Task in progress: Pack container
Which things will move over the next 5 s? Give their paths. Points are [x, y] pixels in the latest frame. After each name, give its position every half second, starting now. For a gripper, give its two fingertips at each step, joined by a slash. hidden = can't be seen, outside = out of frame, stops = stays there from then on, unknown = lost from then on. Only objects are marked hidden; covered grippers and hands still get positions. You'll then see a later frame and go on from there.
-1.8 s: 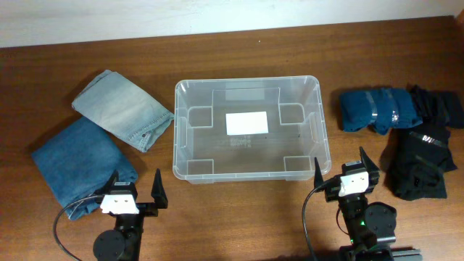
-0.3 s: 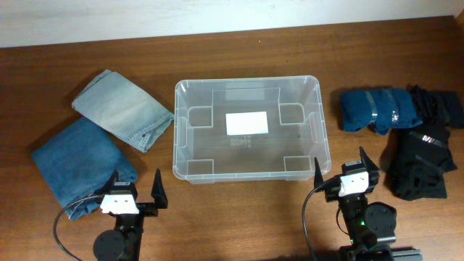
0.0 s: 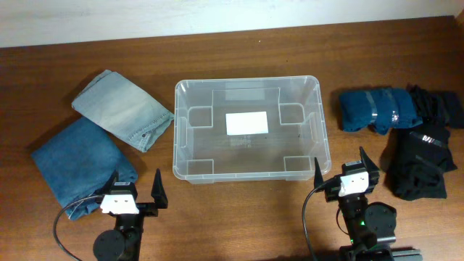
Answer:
blue taped clothing bundle: [380, 109] [380, 109] [380, 109] [380, 109] [380, 109] [380, 109] [380, 109] [380, 109] [374, 104] [312, 88] [232, 128]
robot's left gripper: [118, 170]/[158, 170] [118, 170]/[158, 170] [117, 169]/[156, 168] [101, 132]/[145, 129] [110, 113]/[150, 109] [110, 113]/[150, 110] [110, 113]/[150, 110] [110, 113]/[150, 110] [107, 115]/[148, 111] stops
robot's right gripper: [319, 161]/[359, 153] [319, 161]/[359, 153] [322, 159]/[362, 155] [349, 125]/[395, 131] [356, 93]/[396, 105] [391, 108]/[413, 135] [381, 115]/[398, 141] [385, 120]/[392, 133] [386, 116]/[388, 118] [320, 83]/[322, 83] [225, 137]/[227, 137]

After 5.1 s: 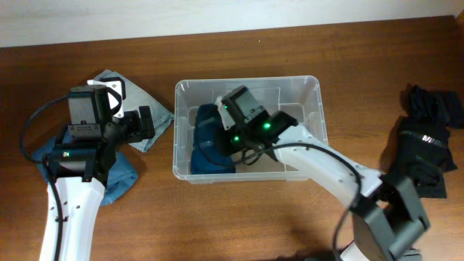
large black taped clothing bundle: [422, 161] [422, 161] [422, 161] [422, 161] [422, 161] [422, 161] [419, 158] [400, 144] [389, 136] [389, 136] [380, 131]
robot's right gripper: [220, 140]/[221, 139] [213, 147]/[243, 140] [228, 122]/[231, 120] [229, 144]/[232, 143] [298, 80]/[339, 85] [449, 154]/outside [436, 167]/[457, 199] [390, 141]/[413, 163] [410, 142]/[434, 166] [398, 135]/[423, 156] [404, 147]/[411, 153]

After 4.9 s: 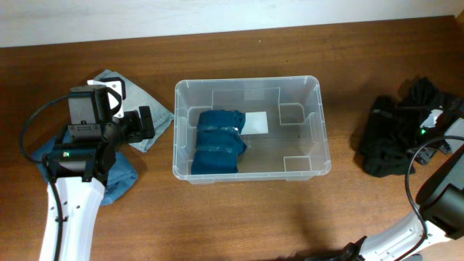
large black taped clothing bundle: [389, 136] [342, 112] [286, 109] [281, 122] [276, 135] stops
small black taped clothing bundle: [436, 104] [436, 104] [436, 104] [436, 104] [436, 104] [435, 102] [435, 100] [424, 93] [397, 79] [351, 76] [257, 115]
robot's right gripper: [401, 143]/[420, 161] [403, 116]/[404, 117] [291, 102]/[292, 102] [265, 128]/[295, 132] [373, 72]/[406, 98] [444, 115]/[451, 148] [444, 111]/[452, 138] [450, 124]/[450, 125] [423, 113]/[423, 113] [363, 75]/[363, 75] [255, 125]/[255, 125]

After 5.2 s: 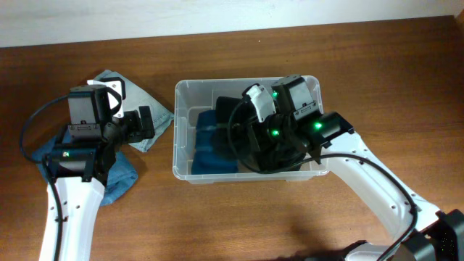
small black taped clothing bundle: [234, 128] [246, 137] [248, 137] [249, 139] stops
folded dark blue jeans: [84, 167] [84, 167] [84, 167] [84, 167] [84, 167] [84, 167] [84, 167] [84, 167] [89, 165] [99, 158] [111, 143]
folded light blue jeans: [123, 110] [123, 110] [123, 110] [123, 110] [123, 110] [123, 110] [123, 110] [123, 110] [124, 109] [132, 104] [133, 104]
robot's left gripper: [107, 119]/[148, 114] [107, 118]/[148, 114] [107, 118]/[148, 114] [107, 118]/[148, 114] [107, 118]/[148, 114] [107, 118]/[147, 114] [45, 147]/[81, 124] [43, 191]/[64, 161] [67, 170]/[81, 156] [82, 161]/[83, 159] [69, 138]/[73, 135]
robot's right gripper: [242, 128]/[242, 128] [254, 142]/[286, 133] [265, 117]/[265, 117] [246, 169]/[246, 169] [247, 123]/[268, 115] [329, 85]/[367, 91] [342, 90]/[379, 98] stops

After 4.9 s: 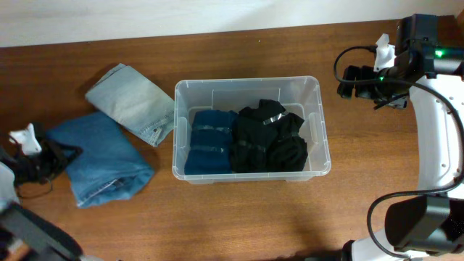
folded dark blue jeans: [101, 159] [151, 80] [242, 94] [269, 111] [276, 123] [271, 132] stops
robot's left gripper: [77, 151]/[80, 148] [124, 65]/[130, 65] [240, 82]/[247, 82] [272, 99]/[279, 98] [274, 110]/[281, 109] [240, 122]/[268, 122] [240, 125]/[240, 125] [241, 148]/[241, 148] [122, 90]/[162, 79] [90, 122]/[114, 99] [118, 123]/[135, 102]
robot's right gripper: [342, 93]/[379, 101] [342, 93]/[380, 101] [374, 95]/[413, 110] stops

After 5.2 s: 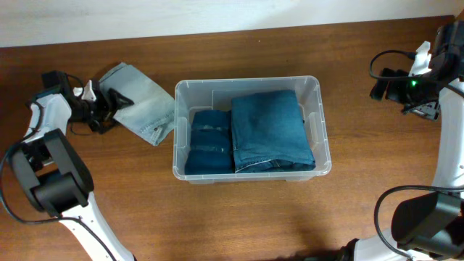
folded light blue jeans: [138, 103] [139, 100] [165, 107] [202, 114] [216, 122] [211, 129] [207, 130] [209, 132] [210, 137] stops
robot's left gripper: [123, 119]/[134, 103] [131, 112]/[131, 110] [111, 70]/[114, 69] [194, 109]/[198, 109] [209, 120]/[213, 121] [168, 106]/[191, 114] [182, 93]/[182, 93] [193, 108]/[193, 108] [198, 118]/[198, 118] [182, 122]/[185, 123] [194, 158]/[198, 159]

